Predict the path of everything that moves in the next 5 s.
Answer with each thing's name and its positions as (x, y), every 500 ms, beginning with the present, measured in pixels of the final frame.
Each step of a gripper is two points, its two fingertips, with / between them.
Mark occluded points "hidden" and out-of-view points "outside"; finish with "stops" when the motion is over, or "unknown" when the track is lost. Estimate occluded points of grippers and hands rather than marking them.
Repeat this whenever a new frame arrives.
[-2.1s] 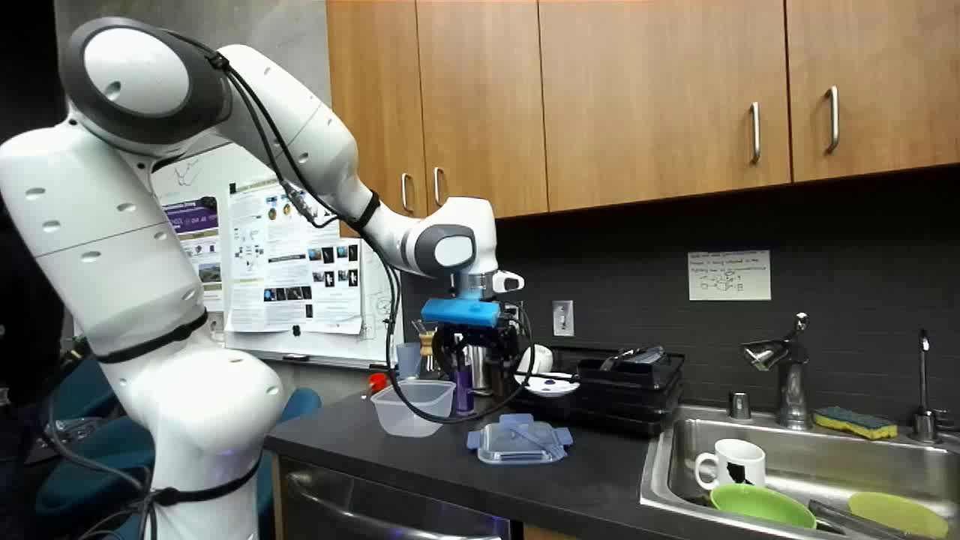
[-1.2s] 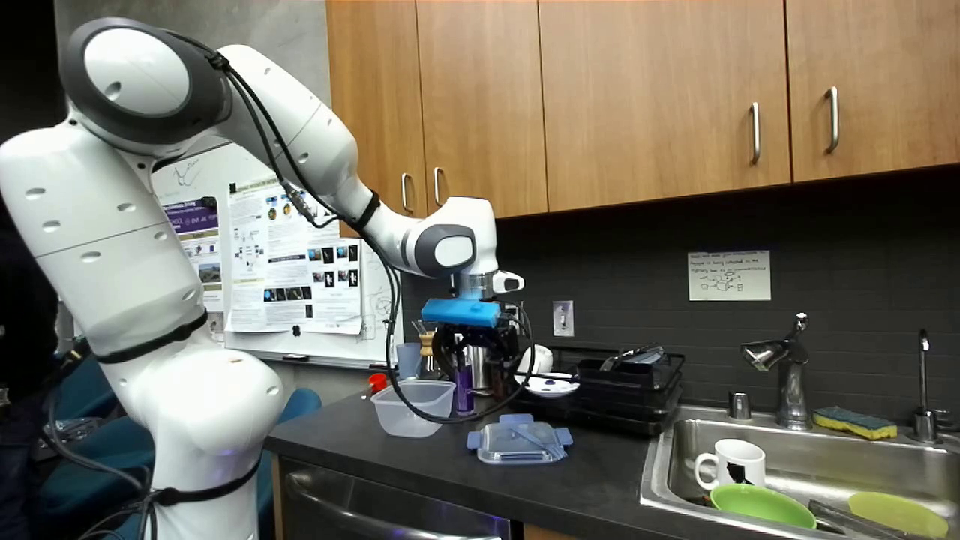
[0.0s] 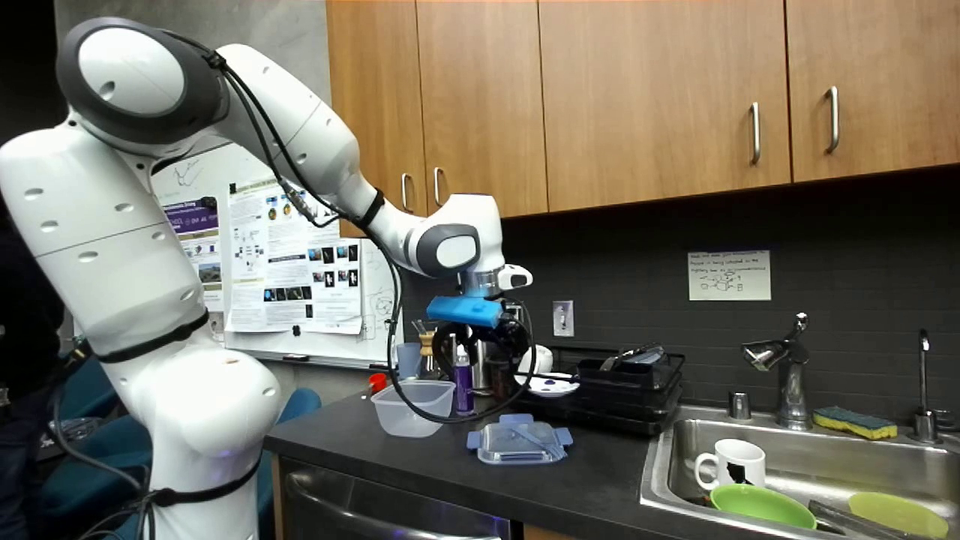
gripper: (514, 373)/(477, 366) (538, 373)/(506, 360) (574, 381)/(547, 364) (600, 377)/(576, 358) (602, 360)/(577, 344) stops

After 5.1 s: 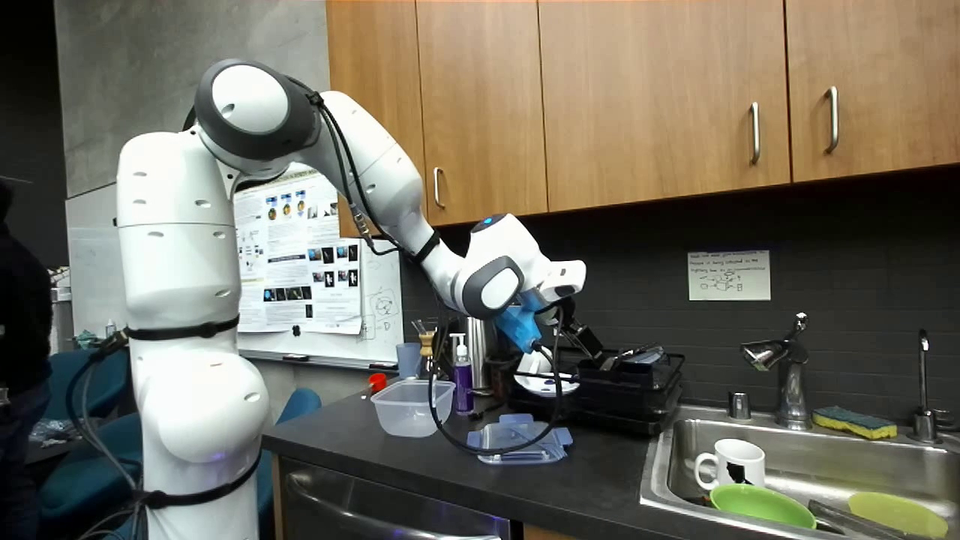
dark utensil: (617, 360) (617, 360) (617, 360) (617, 360) (615, 359) (613, 359) (612, 359) (616, 353) (622, 344) (610, 343) (591, 345)
gripper: (603, 362)/(579, 345) (612, 359)/(590, 339) (626, 359)/(603, 340) (631, 356)/(611, 341) (627, 352)/(620, 347) (624, 352)/(624, 352) (625, 353)/(624, 352) (626, 344)/(626, 344) (641, 323)/(640, 323) (646, 306)/(645, 305) (624, 309)/(623, 308)

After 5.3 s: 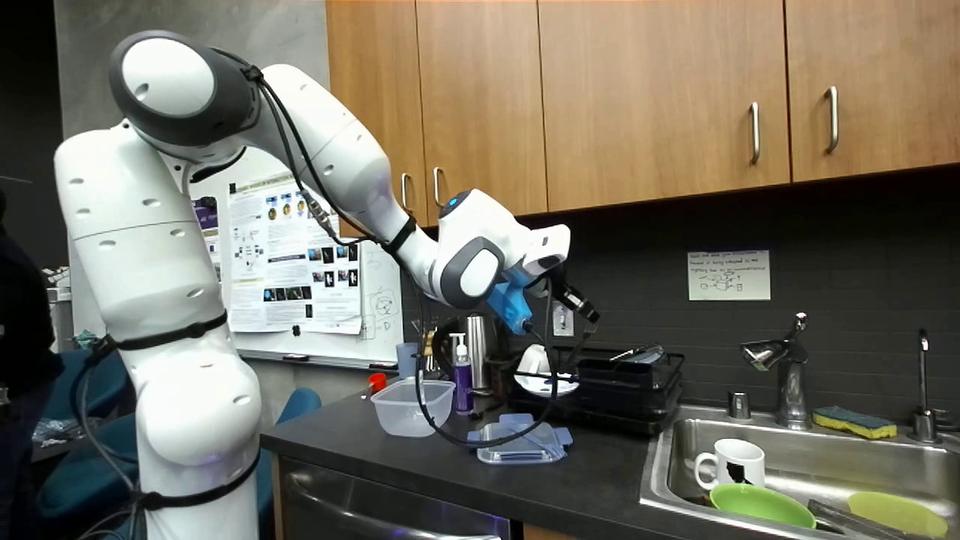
dark utensil: (579, 347) (542, 359) (512, 361) (492, 359) (472, 350) (460, 338) (458, 329) (455, 319) (451, 324) (445, 348) (437, 365)
gripper: (597, 319)/(597, 319) (560, 332)/(559, 332) (524, 338)/(524, 338) (500, 329)/(500, 329) (477, 323)/(477, 323) (463, 322)/(463, 322) (449, 326)/(449, 326) (450, 286)/(449, 286) (447, 290)/(447, 290) (440, 313)/(440, 313) (432, 330)/(432, 330)

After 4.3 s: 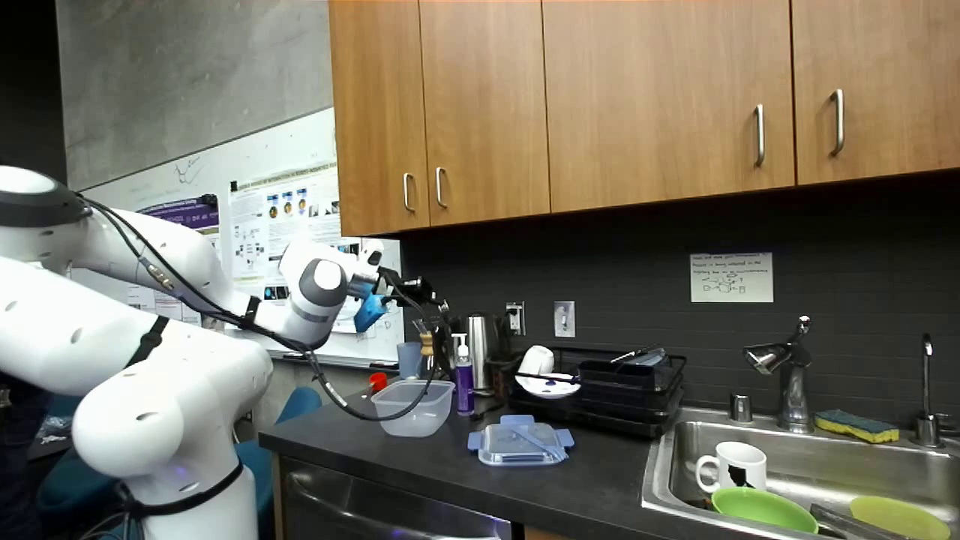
dark utensil: (449, 337) (440, 360) (433, 371) (426, 384) (419, 399) (415, 407) stops
gripper: (444, 301)/(443, 302) (435, 324)/(435, 324) (429, 336)/(428, 336) (424, 342)/(423, 343) (429, 334)/(419, 343) (438, 316)/(421, 331) (468, 286)/(450, 296) (521, 287)/(500, 286) (549, 311)/(530, 299) (549, 309)/(533, 294) (572, 305)/(558, 290)

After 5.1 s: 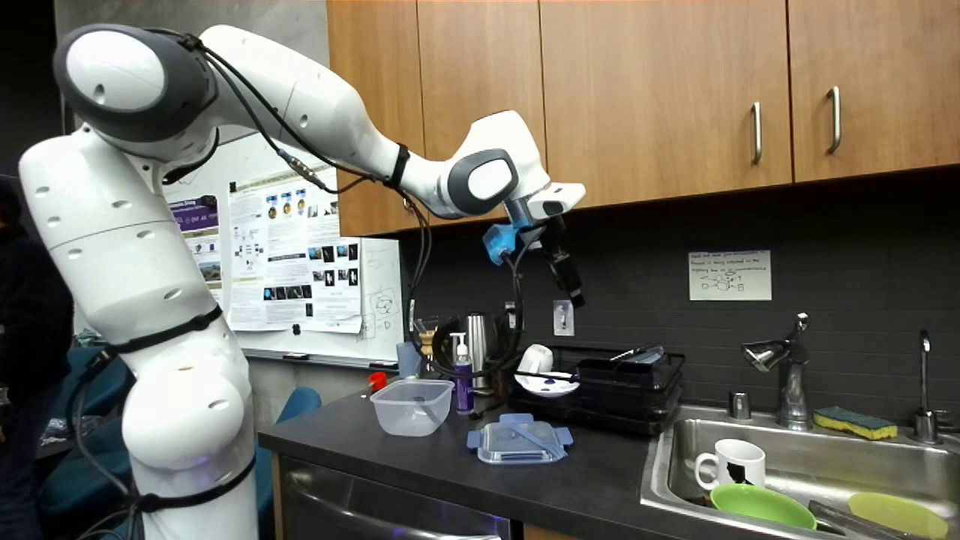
gripper: (581, 307)/(566, 291) (597, 321)/(582, 304) (605, 345)/(590, 328) (624, 358)/(610, 339) (627, 356)/(613, 338) (630, 357)/(615, 341) (637, 373)/(625, 359) (634, 372)/(631, 368) (627, 357)/(622, 354) (626, 341)/(611, 335) (622, 354)/(606, 345)

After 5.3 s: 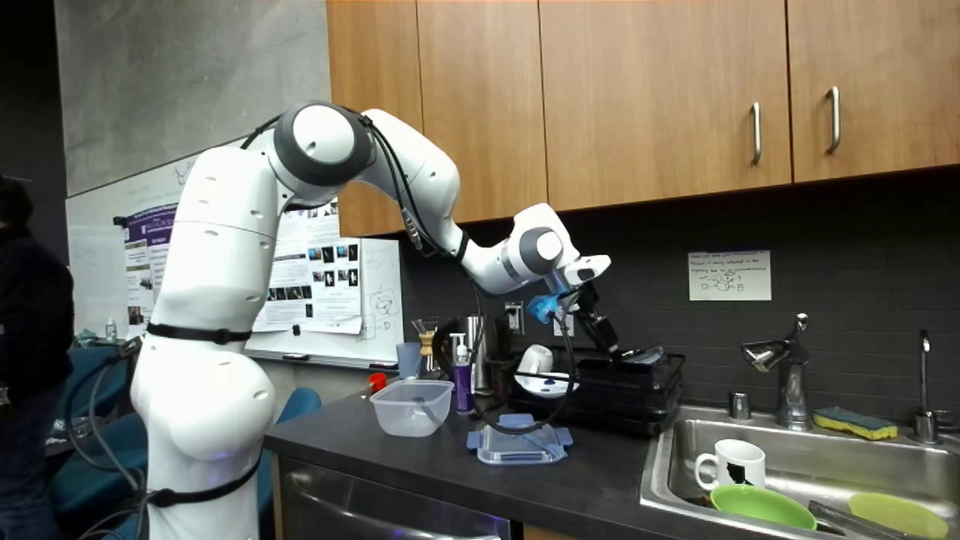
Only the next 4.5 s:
gripper: (620, 360)/(607, 352) (617, 362)/(614, 361) (617, 361)/(616, 361) (613, 339)/(613, 339) (614, 328)/(608, 325) (625, 345)/(612, 337) (623, 360)/(609, 348) (619, 369)/(604, 355) (619, 370)/(612, 364) (626, 364)/(619, 359)

